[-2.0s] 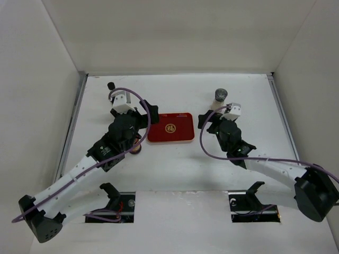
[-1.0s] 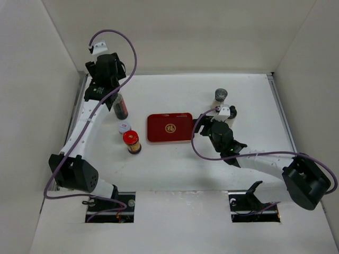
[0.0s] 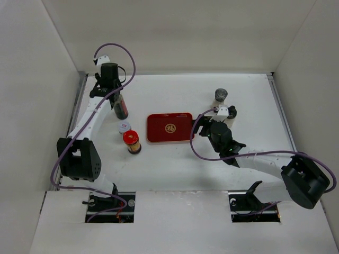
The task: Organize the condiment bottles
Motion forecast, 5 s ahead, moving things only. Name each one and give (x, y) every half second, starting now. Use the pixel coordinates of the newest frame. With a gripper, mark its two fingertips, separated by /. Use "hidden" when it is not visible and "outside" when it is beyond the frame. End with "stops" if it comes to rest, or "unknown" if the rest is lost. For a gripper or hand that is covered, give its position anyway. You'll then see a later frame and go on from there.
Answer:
tall dark sauce bottle: (118, 103) (120, 104) (145, 102) (154, 108) stops
robot's left gripper: (109, 87)/(115, 85) (113, 88)/(119, 86) (138, 84)/(145, 83) (149, 90)/(155, 89) (151, 92)/(157, 92) (147, 90)/(159, 90) (134, 93)/(154, 91) (122, 135)/(142, 132) (119, 139)/(138, 134) (125, 138)/(139, 135) (128, 135)/(143, 133)

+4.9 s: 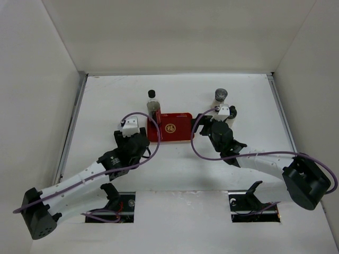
robot's left gripper: (127, 137)/(141, 136) (158, 120)/(173, 121) (167, 107)/(181, 108) (168, 107)/(181, 108) (167, 106)/(180, 107) (164, 103)/(180, 104) (168, 99)/(187, 100) (156, 117)/(170, 118) (148, 131)/(160, 131) (109, 114)/(120, 109) (105, 114)/(116, 109)
robot's right gripper: (191, 119)/(208, 120) (193, 119)/(209, 119) (193, 118)/(210, 119) (194, 118)/(210, 119) (194, 118)/(210, 119) (194, 118)/(210, 119) (194, 117)/(210, 118) (208, 112)/(212, 113) (195, 121)/(203, 120) (136, 137)/(148, 129) (122, 131)/(137, 123)

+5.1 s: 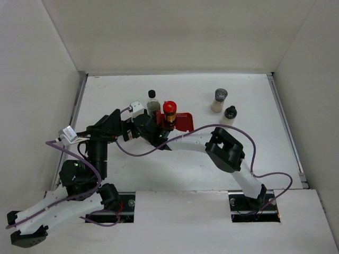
small white-lidded jar: (126, 131) (126, 131) hidden (176, 131) (190, 120) (185, 117) (185, 115) (185, 115) (185, 115) (185, 115) hidden
black-capped white shaker: (228, 117) (228, 117) (228, 117) (228, 117) (228, 117) (228, 117) (228, 117) (228, 117) (228, 118) (215, 122) (167, 127)
robot's left gripper: (107, 115)/(118, 109) (109, 115)/(121, 110) (112, 115)/(124, 110) (139, 118)/(155, 116) (140, 127)/(156, 126) (140, 131)/(157, 130) (141, 131)/(157, 130) (142, 130)/(158, 129) (143, 130)/(159, 129) (144, 130)/(159, 129) (121, 131)/(134, 125)
robot's right gripper: (121, 131)/(136, 123) (118, 129)/(130, 122) (137, 139)/(148, 132) (183, 119)/(195, 117) (184, 113)/(196, 112) (180, 109)/(192, 108) (189, 99)/(205, 100) (227, 109)/(245, 116) (224, 112)/(237, 116) (214, 115)/(226, 117) (161, 123)/(172, 121)

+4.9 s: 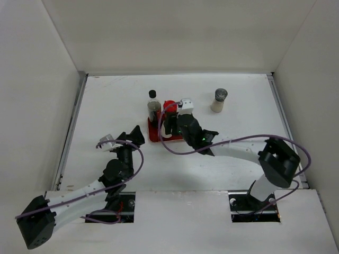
grey-capped grinder: (219, 101) (219, 101) (219, 101) (219, 101) (219, 101) (216, 110) (188, 123) (179, 127) stops
robot's left gripper: (124, 131)/(137, 125) (122, 133)/(135, 126) (123, 134)/(136, 127) (125, 134)/(138, 127) (124, 134)/(137, 127) (125, 134)/(139, 127) (125, 134)/(139, 128) (126, 134)/(140, 128) (125, 135)/(141, 128) (129, 130)/(147, 124) (126, 134)/(144, 129)
robot's right gripper: (165, 122)/(176, 120) (156, 129)/(170, 124) (183, 107)/(200, 107) (213, 90)/(230, 94) (215, 91)/(229, 93) (216, 100)/(229, 102) (177, 116)/(189, 113) (172, 119)/(184, 116) (174, 111)/(192, 108) (196, 103)/(214, 103) (210, 108)/(227, 111)

